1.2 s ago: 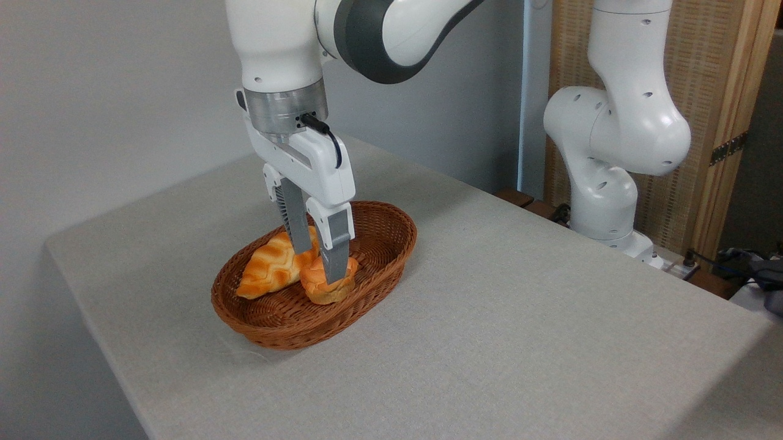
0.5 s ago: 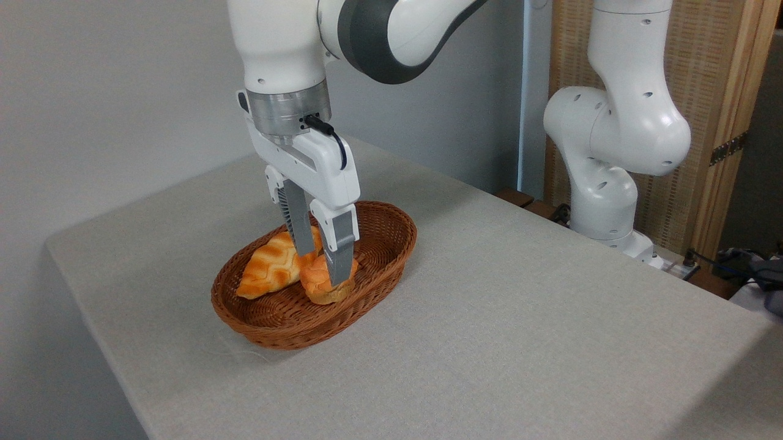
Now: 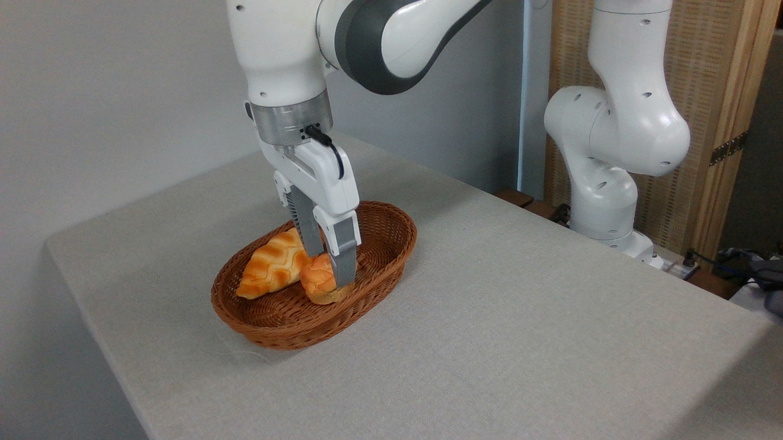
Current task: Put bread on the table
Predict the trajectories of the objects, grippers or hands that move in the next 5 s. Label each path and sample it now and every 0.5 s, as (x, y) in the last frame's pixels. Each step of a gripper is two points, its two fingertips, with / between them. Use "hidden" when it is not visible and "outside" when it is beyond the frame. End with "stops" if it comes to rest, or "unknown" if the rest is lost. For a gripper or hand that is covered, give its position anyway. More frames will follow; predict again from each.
robot gripper: (345, 284)/(314, 254) (338, 285)/(325, 254) (331, 286)/(335, 253) (327, 287)/(340, 254) (326, 289)/(343, 256) (328, 292)/(344, 258) (330, 289)/(343, 262) (331, 286)/(341, 265) stops

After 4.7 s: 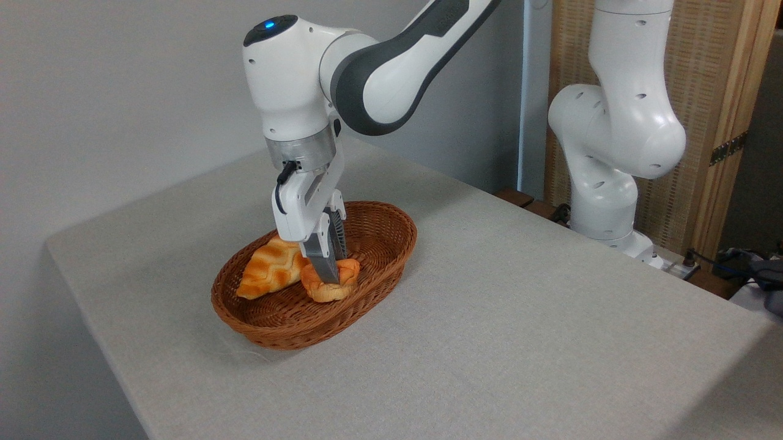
round orange bread bun: (330, 279) (330, 277) (329, 276) (327, 275) (316, 269) (302, 259) (324, 290) (340, 309) (357, 329) (369, 346) (368, 351)
robot gripper: (332, 284)/(339, 268) (332, 281)/(339, 268) (332, 280)/(336, 270) (329, 278)/(334, 269) (317, 270)/(323, 262) (307, 260)/(312, 252) (333, 288)/(330, 279) (351, 308)/(346, 297) (369, 327)/(361, 316) (383, 342)/(371, 329) (379, 340)/(359, 315)

